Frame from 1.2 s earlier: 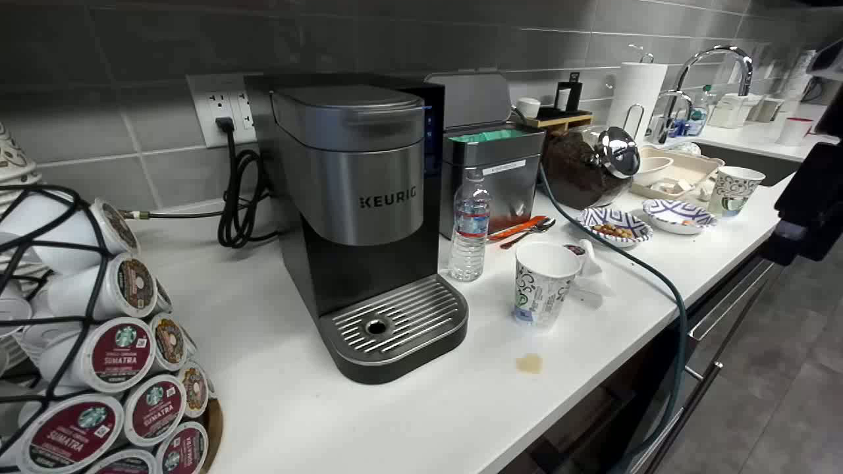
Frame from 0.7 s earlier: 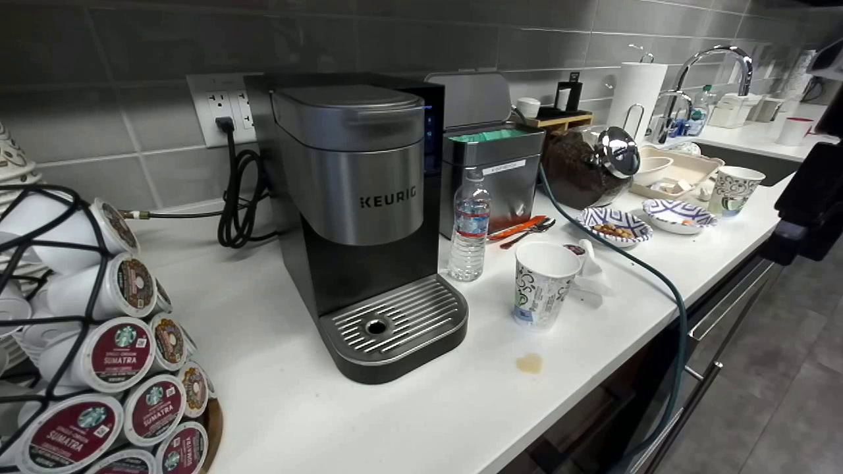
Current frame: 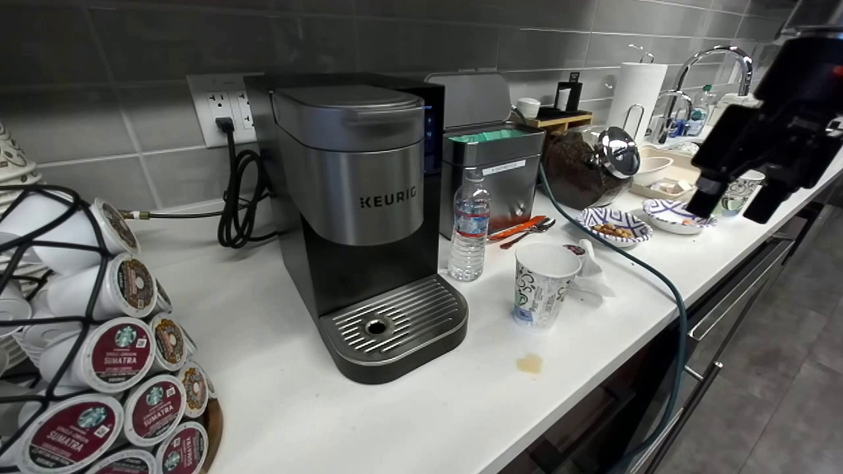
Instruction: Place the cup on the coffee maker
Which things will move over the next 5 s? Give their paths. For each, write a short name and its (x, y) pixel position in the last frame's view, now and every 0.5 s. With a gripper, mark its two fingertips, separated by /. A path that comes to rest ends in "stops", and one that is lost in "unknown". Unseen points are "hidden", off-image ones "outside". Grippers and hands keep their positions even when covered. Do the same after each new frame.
patterned white paper cup: (544, 283) (544, 283) (544, 283) (544, 283) (544, 283) (538, 277) (523, 259) (508, 241) (486, 240) (459, 253) (436, 264)
gripper: (750, 219)/(698, 215) (696, 220)/(634, 213) (643, 224)/(586, 211) (613, 270)/(560, 264) (590, 271)/(556, 266) (569, 262)/(565, 261) (562, 247)/(560, 247) (536, 205)/(534, 205) (517, 216)/(515, 216) (493, 242)/(491, 242) (469, 244)/(467, 244)

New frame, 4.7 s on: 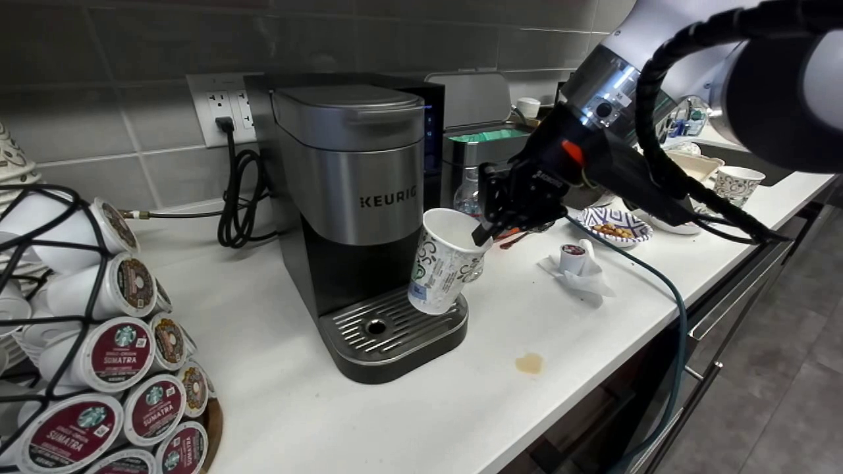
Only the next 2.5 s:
patterned white paper cup: (447, 259) (427, 268) (412, 274) (405, 277) (407, 284) (408, 290)
gripper: (480, 241)/(479, 240) (462, 250)/(460, 249) (447, 254)/(445, 253) (440, 252)/(436, 251) (441, 251)/(432, 249) (465, 237)/(427, 227)

